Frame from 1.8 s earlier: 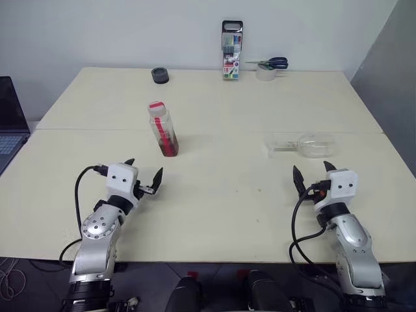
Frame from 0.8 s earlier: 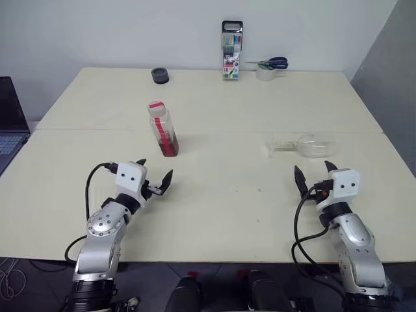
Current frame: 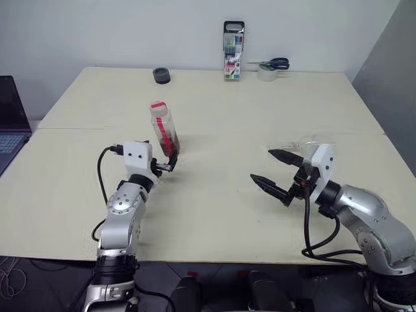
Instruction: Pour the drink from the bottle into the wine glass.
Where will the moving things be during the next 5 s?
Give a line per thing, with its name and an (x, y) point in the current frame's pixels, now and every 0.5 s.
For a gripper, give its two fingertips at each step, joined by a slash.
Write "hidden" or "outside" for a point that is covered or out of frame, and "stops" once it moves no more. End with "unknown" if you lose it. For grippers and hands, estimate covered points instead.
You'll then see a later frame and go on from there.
clear drink bottle with red stripe: (165, 131) (165, 131) (165, 131) (166, 131) (177, 134) (203, 142) (222, 154) (233, 161) (231, 162) (230, 159) (230, 151)
white bottle cap with red stripe: (159, 107) (159, 107) (159, 107) (159, 107) (170, 109) (200, 119) (223, 132) (236, 140) (234, 140) (233, 135) (234, 128)
left gripper: (148, 140)/(176, 146) (153, 130)/(179, 133) (152, 116)/(179, 118) (155, 114)/(177, 116) (168, 116)/(188, 118) (199, 124)/(215, 132) (223, 137)/(233, 151) (237, 144)/(243, 162) (238, 145)/(245, 162) (238, 142)/(245, 159) (237, 135)/(243, 152)
right gripper: (250, 174)/(268, 151) (246, 179)/(262, 154) (245, 178)/(261, 153) (244, 176)/(260, 150) (245, 173)/(261, 147) (245, 165)/(263, 140) (230, 150)/(253, 129) (221, 142)/(241, 125) (223, 146)/(235, 125) (222, 140)/(238, 120) (218, 129)/(247, 113)

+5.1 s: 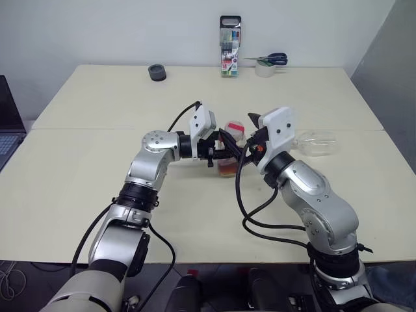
left gripper: (237, 135)/(244, 153) (238, 138)/(245, 155) (241, 137)/(248, 154) (239, 130)/(249, 145) (240, 131)/(249, 146) (240, 132)/(249, 148) (240, 134)/(248, 150) (240, 136)/(247, 152) stops
right gripper: (219, 129)/(248, 114) (220, 134)/(236, 121) (230, 137)/(246, 113) (223, 134)/(250, 114) (219, 129)/(249, 114) (223, 129)/(242, 117) (224, 130)/(242, 115) (223, 132)/(244, 111) stops

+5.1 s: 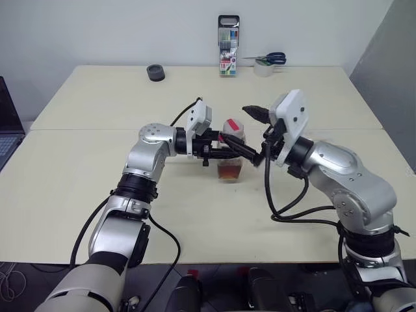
right gripper: (220, 133)/(242, 108) (221, 129)/(244, 105) (224, 131)/(248, 107) (227, 132)/(249, 109) (229, 134)/(252, 110) (230, 135)/(252, 111) (230, 135)/(252, 111) (231, 135)/(253, 111) (232, 138)/(254, 114) (233, 144)/(253, 120) (226, 140)/(245, 117)

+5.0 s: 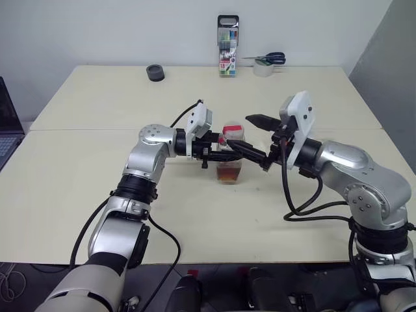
clear drink bottle with red stripe: (231, 155) (231, 155) (230, 157) (220, 154) (190, 140) (161, 126) (122, 132) (124, 136) stops
white bottle cap with red stripe: (233, 129) (233, 129) (244, 122) (272, 122) hidden hidden hidden hidden hidden hidden hidden
left gripper: (239, 138)/(246, 155) (239, 138)/(246, 155) (238, 141)/(245, 158) (228, 139)/(235, 154) (193, 125)/(205, 136) (158, 111)/(174, 117) (112, 114)/(133, 118) (115, 119)/(135, 122) (109, 122)/(142, 127) (123, 140)/(153, 148) (138, 161)/(164, 173)
right gripper: (226, 140)/(245, 117) (224, 136)/(238, 122) (235, 128)/(250, 114) (263, 132)/(279, 119) (265, 154)/(282, 137) (266, 175)/(285, 154) (213, 164)/(228, 140) (205, 165)/(220, 140) (205, 165)/(220, 140) (218, 171)/(235, 151) (235, 178)/(255, 164)

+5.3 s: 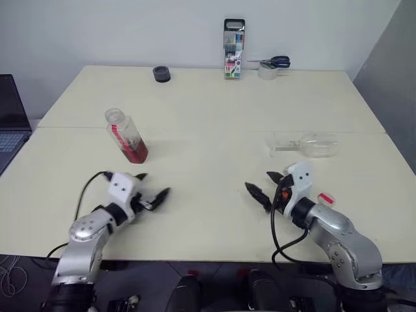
clear drink bottle with red stripe: (127, 136) (121, 138) (118, 139) stops
white bottle cap with red stripe: (326, 200) hidden hidden hidden hidden hidden hidden (318, 196) (318, 196) (318, 196) hidden
clear wine glass: (306, 145) (301, 143) (298, 142) (295, 141) (288, 131) (268, 130) (242, 131) (216, 132) stops
left gripper: (148, 174)/(170, 188) (186, 166)/(197, 188) (197, 164)/(204, 190) (198, 164)/(205, 190) (198, 167)/(205, 192) (189, 166)/(201, 189) (177, 158)/(194, 178) (165, 150)/(186, 168) (160, 143)/(183, 162) (154, 151)/(177, 168) (133, 182)/(157, 192)
right gripper: (245, 183)/(266, 172) (270, 155)/(285, 155) (280, 135)/(291, 147) (281, 135)/(289, 144) (275, 138)/(280, 138) (255, 143)/(261, 140) (232, 144)/(239, 141) (210, 145)/(217, 142) (206, 152)/(220, 143) (212, 163)/(229, 147) (222, 194)/(235, 168)

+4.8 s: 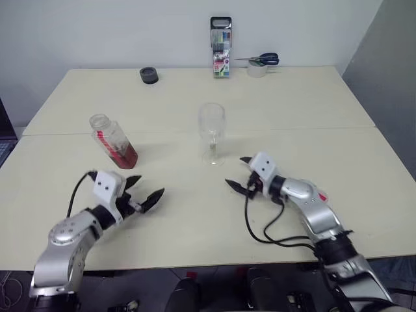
clear drink bottle with red stripe: (114, 141) (120, 140) (121, 139) (121, 139) (121, 139) (121, 139) (124, 137) (141, 123) (171, 93) (178, 95) (177, 93)
left gripper: (142, 175)/(164, 188) (122, 171)/(148, 180) (113, 159)/(141, 166) (111, 149)/(139, 157) (110, 143)/(139, 151) (112, 140)/(138, 148) (117, 138)/(139, 144) (134, 124)/(153, 130) (163, 95)/(178, 99) (172, 99)/(179, 81) (173, 99)/(179, 79)
right gripper: (225, 179)/(240, 159) (218, 197)/(230, 170) (214, 198)/(226, 169) (212, 196)/(224, 167) (207, 195)/(219, 165) (203, 194)/(214, 163) (203, 192)/(215, 161) (212, 180)/(226, 151) (230, 158)/(249, 134) (231, 152)/(252, 129) (229, 152)/(250, 130)

